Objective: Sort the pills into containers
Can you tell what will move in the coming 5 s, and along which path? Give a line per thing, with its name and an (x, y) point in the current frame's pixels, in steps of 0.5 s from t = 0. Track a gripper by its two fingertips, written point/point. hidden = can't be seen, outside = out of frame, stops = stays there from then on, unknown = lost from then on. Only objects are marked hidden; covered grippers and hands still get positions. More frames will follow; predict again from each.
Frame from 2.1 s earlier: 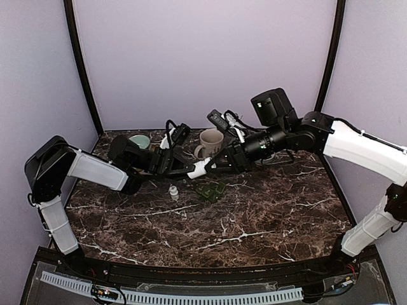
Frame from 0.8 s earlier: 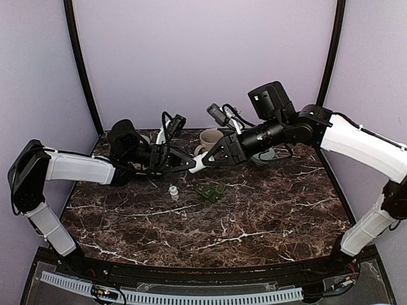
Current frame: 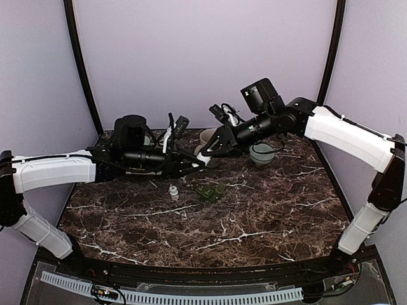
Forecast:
white pill bottle: (201, 161) (200, 165) hidden hidden (197, 151) (197, 151) (189, 148) (190, 151) (197, 152) (199, 163) (199, 167)
robot's left gripper: (202, 162)/(205, 166) (199, 163)/(205, 170) (197, 155)/(205, 164) (197, 148)/(205, 157) (194, 145)/(203, 154) (192, 147)/(201, 157) (185, 148)/(193, 156) (186, 153)/(193, 161) (191, 151)/(194, 156) (198, 169)/(198, 173) (198, 172)/(198, 175)
robot's right gripper: (201, 154)/(206, 156) (200, 158)/(206, 160) (199, 154)/(205, 156) (201, 150)/(207, 152) (192, 147)/(201, 149) (191, 146)/(200, 148) (196, 144)/(206, 144) (204, 142)/(213, 140) (213, 158)/(218, 151) (212, 157)/(216, 149) (208, 163)/(210, 156)

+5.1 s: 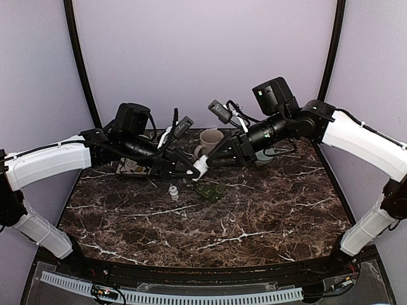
robot's left gripper: (198, 171)/(198, 174) (198, 172)/(197, 175) (198, 172)/(197, 175) (198, 172)/(197, 175) (199, 173)/(198, 176) (200, 164)/(200, 168) (200, 166)/(204, 173) (198, 152)/(205, 161) (197, 143)/(205, 152) (200, 143)/(208, 151) (200, 143)/(211, 154)
robot's right gripper: (208, 163)/(210, 157) (206, 162)/(208, 157) (205, 162)/(207, 157) (204, 163)/(206, 159) (205, 164)/(206, 161) (204, 156)/(206, 155) (205, 161)/(208, 160) (203, 150)/(208, 151) (203, 142)/(208, 143) (199, 143)/(206, 145) (200, 145)/(206, 147)

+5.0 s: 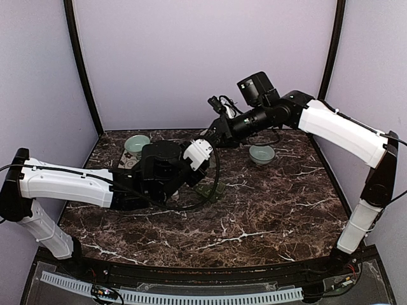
white pill bottle: hidden (207, 147) (229, 154) (255, 167) (258, 173) (258, 178) (258, 183) stops
robot's left gripper: (200, 144)/(210, 154) (193, 134)/(213, 151) (171, 145)/(192, 160) (154, 155)/(173, 162) (153, 165)/(171, 170) (155, 169)/(173, 174) (156, 171)/(174, 176) (162, 170)/(179, 175) (183, 167)/(195, 171) (200, 180)/(205, 181) (201, 191)/(206, 192)
robot's right gripper: (200, 145)/(206, 146) (201, 149)/(207, 150) (227, 150)/(234, 150) (255, 165)/(263, 164) (257, 178)/(264, 177) (255, 182)/(262, 180) (253, 182)/(264, 180) (254, 172)/(266, 170) (247, 152)/(258, 150) (236, 167)/(242, 167) (229, 177)/(235, 177)

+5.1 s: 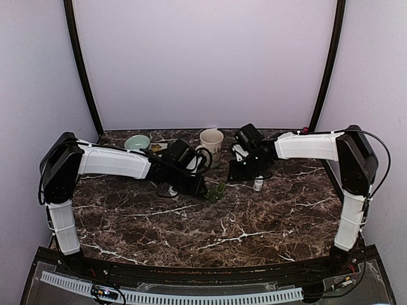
robot's right gripper: (228, 179)/(234, 179) (226, 180)/(232, 180) (225, 183)/(231, 183) (224, 184)/(230, 184) (221, 186)/(227, 186) (220, 187)/(225, 187) (216, 193)/(222, 192) (215, 196)/(222, 195) (212, 196)/(219, 195) (211, 198)/(218, 197) (209, 199)/(217, 198)

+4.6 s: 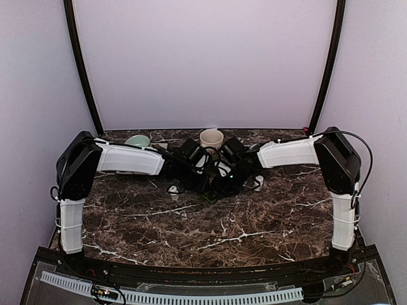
robot's left gripper: (203, 188)/(208, 189) (203, 187)/(208, 189) (203, 187)/(208, 189) (201, 186)/(208, 188) (197, 180)/(208, 184) (189, 168)/(203, 172) (179, 167)/(195, 170) (175, 172)/(192, 174) stops

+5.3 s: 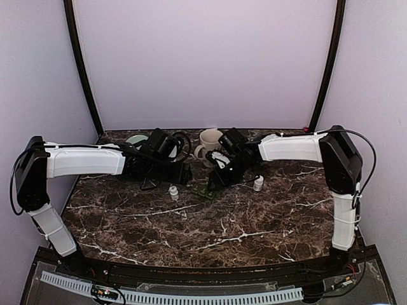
robot's left gripper: (174, 173)/(191, 176) (174, 173)/(190, 175) (174, 173)/(190, 175) (173, 173)/(190, 175) (173, 174)/(187, 176) (174, 177)/(188, 179) (177, 180)/(190, 182) stops
robot's right gripper: (208, 190)/(219, 186) (206, 194)/(216, 190) (208, 197)/(217, 193) (208, 198)/(218, 193) (209, 194)/(219, 189) (203, 186)/(213, 181) (201, 192)/(210, 187) (202, 195)/(210, 191) (202, 194)/(207, 191) (201, 198)/(208, 195) (203, 198)/(206, 196)

